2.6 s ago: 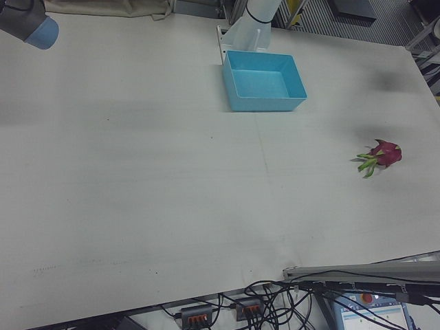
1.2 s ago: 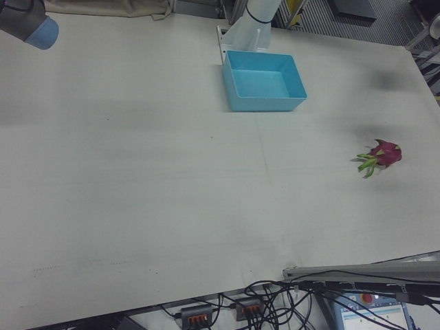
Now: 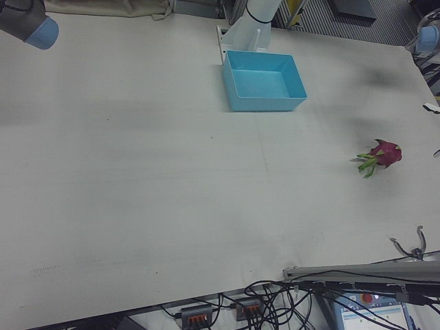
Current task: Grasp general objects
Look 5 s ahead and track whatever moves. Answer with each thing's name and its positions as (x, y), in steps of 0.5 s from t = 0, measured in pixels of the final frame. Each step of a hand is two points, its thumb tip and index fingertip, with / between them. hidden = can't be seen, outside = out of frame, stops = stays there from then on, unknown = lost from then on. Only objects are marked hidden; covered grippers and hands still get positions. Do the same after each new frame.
robot hand: (423, 106)/(439, 159) (406, 114)/(439, 170) (391, 121)/(439, 178) (382, 127)/(434, 177) (380, 126)/(431, 174) (383, 121)/(432, 169) (379, 125)/(430, 171) (375, 130)/(428, 173) (371, 134)/(426, 174) stops

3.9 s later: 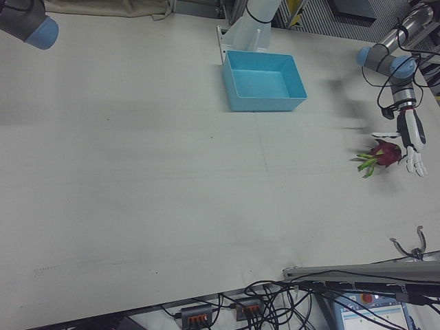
dragon fruit: (382, 156) (382, 156) (382, 156) (381, 155) (380, 155) (379, 155) (377, 155) (375, 155) stops
robot hand: (371, 134)/(426, 174) (371, 135)/(426, 174) (371, 135)/(426, 173) (369, 135)/(424, 173) (367, 135)/(421, 171) (364, 135)/(418, 170) (362, 136)/(416, 169) (359, 137)/(414, 170) (357, 137)/(412, 170) (356, 141)/(410, 171) (360, 145)/(400, 166)

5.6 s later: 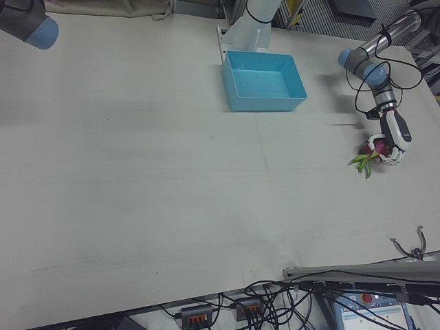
dragon fruit: (375, 153) (379, 147) (382, 141) (381, 127) (375, 112) (363, 98) (351, 84) (336, 55) (325, 25) (315, 13) (305, 7)
robot hand: (372, 148)/(380, 156) (378, 143)/(386, 150) (385, 138)/(392, 144) (385, 122)/(390, 130) (380, 105)/(382, 115) (371, 89)/(369, 102) (362, 73)/(356, 89) (348, 38)/(338, 57) (336, 7)/(325, 24) (325, 0)/(312, 12) (313, 0)/(298, 6)

